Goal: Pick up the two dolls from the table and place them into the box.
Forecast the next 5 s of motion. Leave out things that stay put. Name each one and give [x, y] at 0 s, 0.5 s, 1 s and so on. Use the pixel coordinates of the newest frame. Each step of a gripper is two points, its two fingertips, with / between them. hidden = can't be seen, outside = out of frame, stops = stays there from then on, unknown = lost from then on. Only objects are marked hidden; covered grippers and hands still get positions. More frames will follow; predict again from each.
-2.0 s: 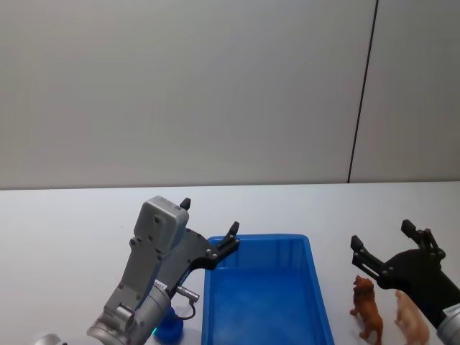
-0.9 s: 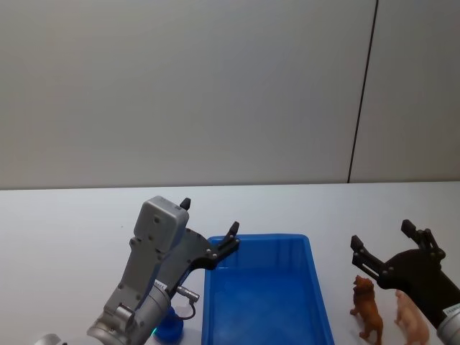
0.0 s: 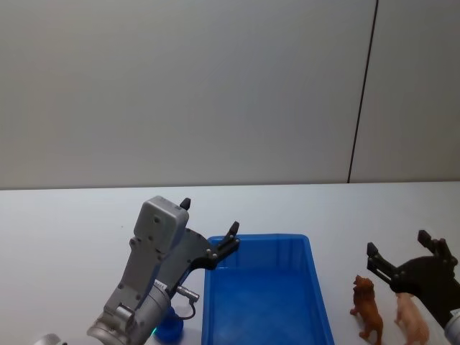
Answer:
pink toy pig: [412, 318] [412, 318] [412, 318] [412, 318] [412, 317] [415, 306] [408, 281] [370, 266] [316, 274] [267, 322] [259, 323]
robot's right gripper: [370, 248]/[418, 235] [385, 271]/[434, 260] [393, 297]/[443, 286] [396, 318]/[445, 308] [399, 327]/[427, 321] [407, 317]/[425, 313] [399, 289]/[418, 284] [360, 277]/[377, 270] [313, 275]/[328, 266] [289, 281]/[319, 262] [303, 281]/[343, 260]

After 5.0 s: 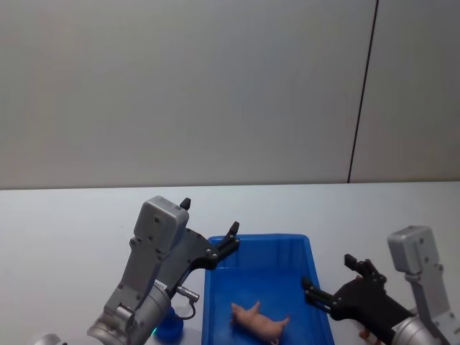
pink toy pig: [259, 323] [259, 323] [259, 323] [259, 323] [259, 323] [259, 323] [260, 325] [261, 330] [263, 335] stops
brown toy lion: [367, 309] [367, 309] [367, 309] [367, 307] [367, 299] [357, 268] [332, 253] [307, 269] [282, 286] [277, 290] [277, 290]
robot's right gripper: [303, 281]/[343, 260] [342, 286]/[387, 270] [357, 308]/[402, 294] [354, 322]/[384, 312] [365, 319]/[378, 314] [358, 282]/[371, 278] [321, 254]/[333, 247] [273, 253]/[296, 237] [274, 252]/[313, 228] [311, 249]/[354, 229] [338, 252]/[385, 235]

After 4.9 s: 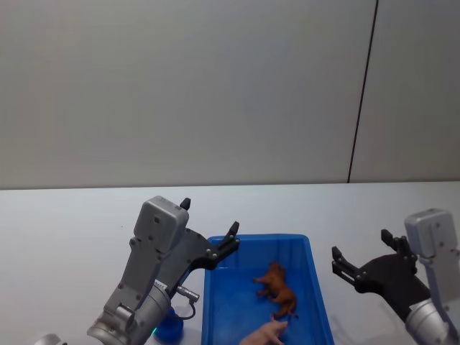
round blue toy: [168, 325] [168, 325] [168, 325] [168, 325] [168, 325] [168, 325] [172, 325] [172, 310] [175, 270] [198, 264] [234, 285]
robot's left gripper: [187, 202]/[233, 225] [173, 213]/[219, 235] [151, 238]/[195, 256] [140, 265]/[183, 283] [138, 291]/[179, 308] [149, 303]/[184, 320] [167, 309]/[183, 317] [169, 299]/[178, 303] [168, 257]/[174, 260] [194, 223]/[198, 226] [232, 208]/[248, 223]
robot's right gripper: [335, 252]/[381, 235] [345, 253]/[392, 237] [348, 254]/[396, 238] stops

